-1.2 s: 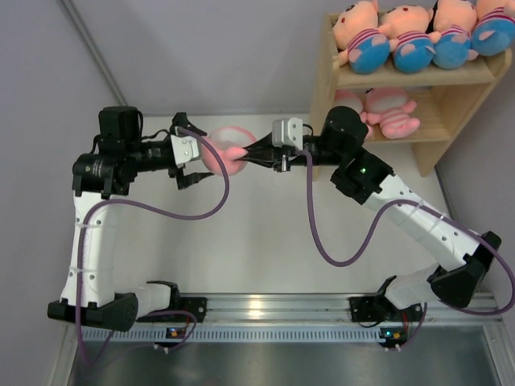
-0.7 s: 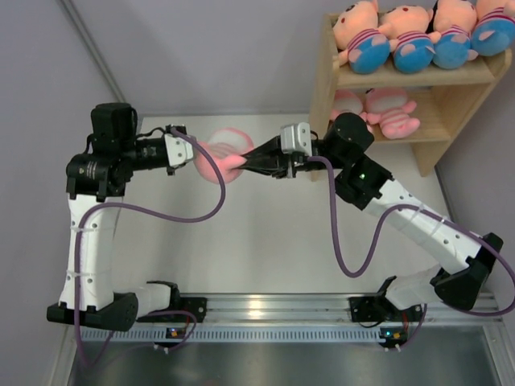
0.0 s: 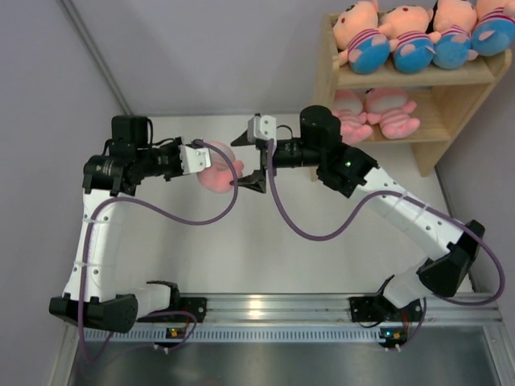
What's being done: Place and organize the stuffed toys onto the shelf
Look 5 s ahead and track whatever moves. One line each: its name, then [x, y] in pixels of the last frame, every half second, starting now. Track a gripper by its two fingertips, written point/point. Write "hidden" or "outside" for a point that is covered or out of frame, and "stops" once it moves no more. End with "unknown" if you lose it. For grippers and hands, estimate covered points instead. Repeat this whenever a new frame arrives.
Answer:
pink striped frog plush: [219, 167] [224, 167] [240, 155] [336, 157] [416, 163] [461, 143] [455, 118] [444, 104] [438, 105] [434, 107] [435, 108]
robot's left gripper: [198, 160]/[198, 160] [194, 158]/[194, 158] [188, 144]/[200, 172] [184, 145]/[199, 171] [187, 144]/[201, 170] [191, 145]/[204, 170] [191, 144]/[204, 169] [191, 145]/[205, 169] [191, 145]/[205, 169] [191, 148]/[205, 172] [196, 179]/[209, 199]
robot's right gripper: [229, 182]/[230, 147] [206, 179]/[211, 155] [242, 156]/[242, 156] [329, 180]/[329, 180] [402, 202]/[402, 202] [439, 156]/[439, 156] [434, 140]/[434, 140] [439, 119]/[439, 118] [444, 129]/[442, 109] [448, 134]/[446, 103] [385, 158]/[399, 129]

